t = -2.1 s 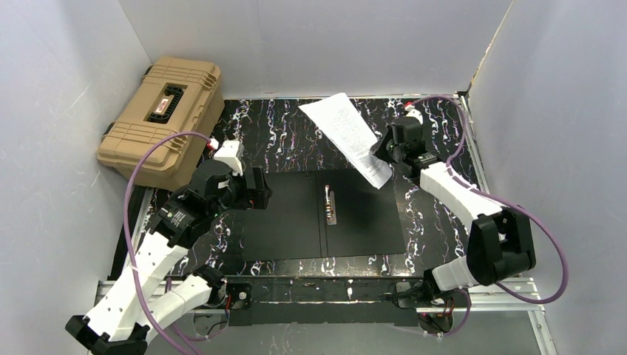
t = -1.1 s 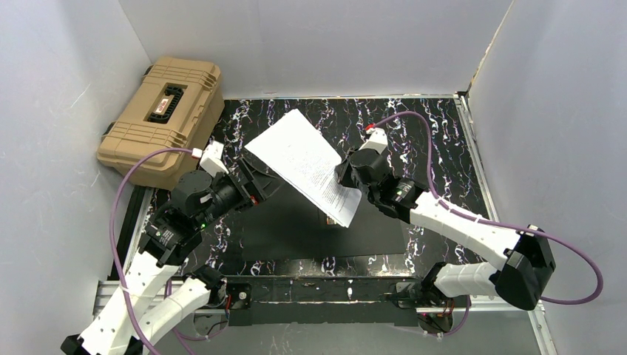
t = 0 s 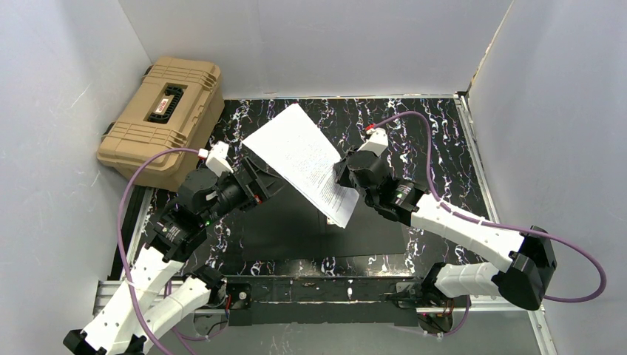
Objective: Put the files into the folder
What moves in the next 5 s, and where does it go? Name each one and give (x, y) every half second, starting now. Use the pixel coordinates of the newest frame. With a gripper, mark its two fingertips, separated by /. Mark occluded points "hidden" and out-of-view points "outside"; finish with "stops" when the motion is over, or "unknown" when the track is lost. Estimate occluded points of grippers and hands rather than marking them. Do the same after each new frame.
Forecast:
white printed sheet: (303, 163) (303, 163) (302, 165) (298, 168) (293, 179) (284, 193) (277, 205) (248, 201) (253, 194) (271, 188) (283, 196)
white printed sheet: (303, 164) (302, 165) (300, 167) (295, 172) (290, 185) (282, 198) (284, 207) stops
robot's left gripper: (270, 191)/(286, 180) (269, 191)/(285, 181) (269, 193)/(285, 182) (270, 190)/(283, 181) (267, 192)/(267, 192) (259, 198)/(259, 198) (246, 202)/(246, 202) (234, 184)/(234, 184) (250, 180)/(250, 180) (266, 183)/(266, 183) (270, 201)/(270, 201)
robot's right gripper: (336, 165)/(336, 165) (337, 165)/(337, 165) (337, 164)/(337, 164) (334, 166)/(334, 166) (326, 180)/(326, 180) (316, 191)/(319, 192) (310, 200)/(318, 202) (300, 197)/(315, 200) (300, 187)/(323, 187) (308, 189)/(327, 179) (310, 203)/(321, 182)

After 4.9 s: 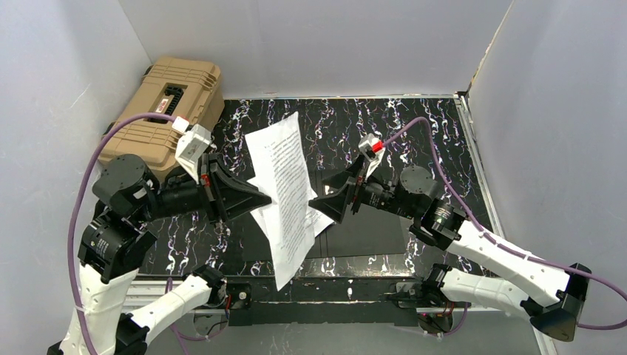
white printed sheet: (282, 195) (288, 204) (293, 202) (294, 205) (290, 202) (292, 202) (297, 193) (334, 179) (355, 187) (365, 185) (377, 183)
robot's left gripper: (270, 198)/(270, 198) (263, 214)/(263, 214) (265, 212)/(265, 212) (262, 211)/(262, 211) (258, 214)/(258, 214) (262, 212)/(262, 212) (258, 194)/(262, 200) (258, 185)/(277, 190) (282, 196)/(303, 193) (314, 213)/(334, 209) (328, 228)/(349, 220)
robot's right gripper: (310, 201)/(322, 181) (317, 223)/(312, 192) (338, 227)/(329, 203) (326, 219)/(321, 197) (319, 211)/(317, 198) (318, 207)/(317, 202) (327, 197)/(327, 197) (353, 181)/(353, 181) (367, 187)/(367, 187) (370, 182)/(370, 182) (383, 179)/(383, 179)

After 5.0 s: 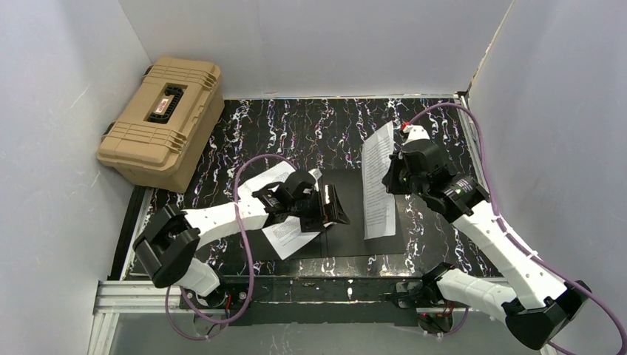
white printed sheet: (378, 182) (378, 187) (376, 190) (369, 192) (364, 197) (360, 199) (358, 203) (358, 209) (363, 210) stops
robot's left gripper: (328, 229)/(349, 221) (326, 233)/(348, 224) (311, 234)/(335, 225) (288, 231)/(314, 225) (263, 231)/(288, 221) (260, 229)/(285, 219) (260, 228)/(285, 219) stops
robot's right gripper: (383, 180)/(383, 180) (384, 183)/(384, 183) (382, 185)/(382, 185) (373, 182)/(373, 182) (375, 188)/(375, 188) (370, 187)/(370, 187) (370, 196)/(370, 196) (373, 201)/(373, 201) (370, 199)/(381, 202) (377, 199)/(399, 205) (384, 188)/(407, 194)

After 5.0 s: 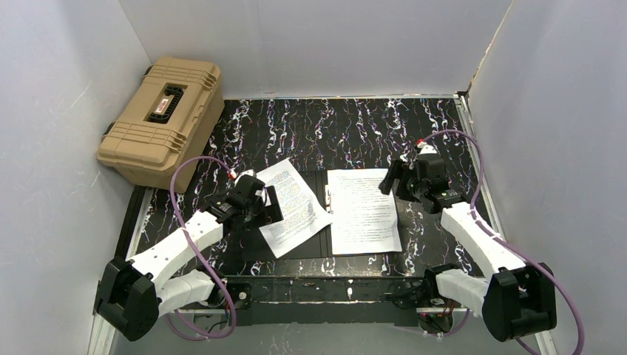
white printed sheet: (284, 208) (284, 208) (284, 208) (284, 208) (282, 208) (279, 209) (276, 209) (276, 206) (278, 201) (288, 188) (303, 171)
robot's left gripper: (257, 225)/(282, 216) (255, 222)/(279, 211) (252, 222)/(274, 207) (255, 223)/(276, 208) (259, 219)/(279, 204) (261, 216)/(281, 202) (262, 215)/(282, 201) (262, 215)/(282, 201) (259, 218)/(280, 204) (267, 209)/(285, 194) (278, 200)/(289, 187)
robot's right gripper: (380, 185)/(403, 191) (321, 185)/(342, 181) (297, 185)/(316, 180) (294, 192)/(311, 188) (293, 197)/(305, 194) (290, 199)/(297, 199) (287, 199)/(296, 200) (290, 203)/(290, 203) (292, 199)/(292, 199) (307, 180)/(307, 180) (318, 171)/(318, 171)

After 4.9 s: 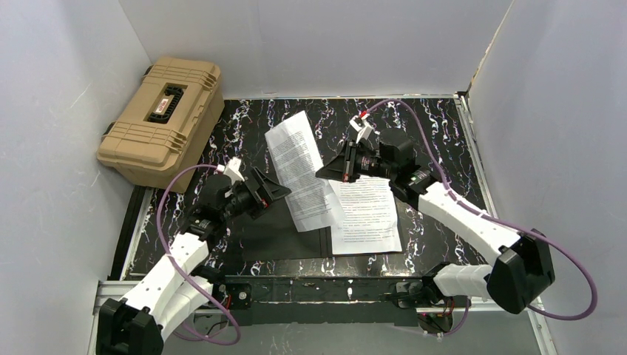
white printed sheet: (303, 173) (304, 162) (305, 160) (301, 166) (298, 171) (299, 174) (307, 174) (336, 176) (360, 181) (369, 189) (368, 195)
robot's left gripper: (277, 203)/(290, 190) (281, 189)/(287, 181) (284, 184)/(284, 181) (287, 182)/(285, 182) (285, 184)/(285, 184) (286, 186)/(286, 186) (289, 184)/(288, 184) (290, 192)/(292, 188) (279, 200)/(292, 191) (273, 216)/(292, 204) (274, 219)/(293, 207)
robot's right gripper: (317, 173)/(317, 173) (322, 166)/(322, 166) (328, 163)/(328, 163) (329, 165)/(329, 165) (332, 170)/(332, 170) (322, 170)/(324, 170) (322, 170)/(322, 170) (341, 176)/(341, 176) (367, 178)/(367, 178) (372, 183)/(372, 183) (369, 187)/(369, 187)

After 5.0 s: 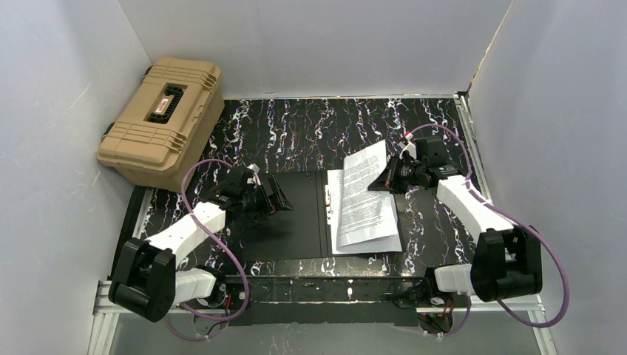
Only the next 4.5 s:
white printed sheet: (367, 195) (366, 202) (367, 203) (366, 205) (364, 207) stops
robot's right gripper: (369, 187)/(369, 187) (379, 195)/(379, 195) (379, 197)/(379, 197) (373, 199)/(373, 199) (370, 197)/(383, 201) (382, 195)/(404, 200) (361, 182)/(381, 183) (330, 198)/(345, 198) (328, 201)/(333, 201) (328, 200)/(330, 200)

